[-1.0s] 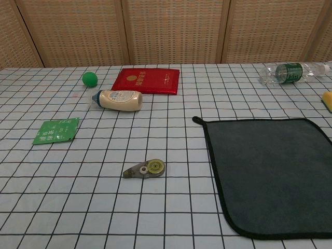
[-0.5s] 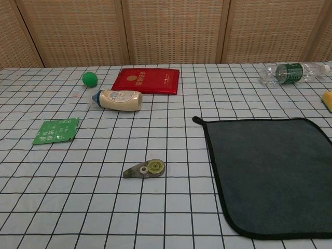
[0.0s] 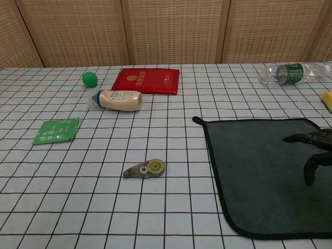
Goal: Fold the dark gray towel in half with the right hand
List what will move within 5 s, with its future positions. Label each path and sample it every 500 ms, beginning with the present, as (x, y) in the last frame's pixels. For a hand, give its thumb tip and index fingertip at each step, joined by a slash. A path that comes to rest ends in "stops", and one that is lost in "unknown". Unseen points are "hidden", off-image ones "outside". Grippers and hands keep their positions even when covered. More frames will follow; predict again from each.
dark gray and yellow towel: (282, 175) (282, 175) (282, 175) (282, 175) (282, 174) (281, 169) (279, 159) (276, 150) (274, 144) (274, 141) (274, 139)
right robot hand: (331, 210)/(310, 185) (331, 241)/(303, 216) (328, 242)/(300, 218) (322, 236)/(300, 218) (314, 221)/(301, 214) (299, 196)/(292, 192) (284, 161)/(278, 156) (266, 138)/(261, 133) (255, 127)/(251, 122) (255, 122)/(252, 117) (258, 121)/(255, 116)

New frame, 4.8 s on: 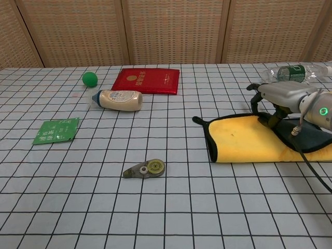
right robot hand: (259, 119)/(256, 115) (258, 124)/(254, 117) (262, 122)/(247, 92) (308, 145)/(292, 120) (318, 152)/(307, 137) (315, 151)/(308, 144) (311, 146)/(307, 143) (309, 131)/(306, 129) (312, 118)/(311, 116) (312, 127)/(305, 109) (309, 119)/(303, 78)

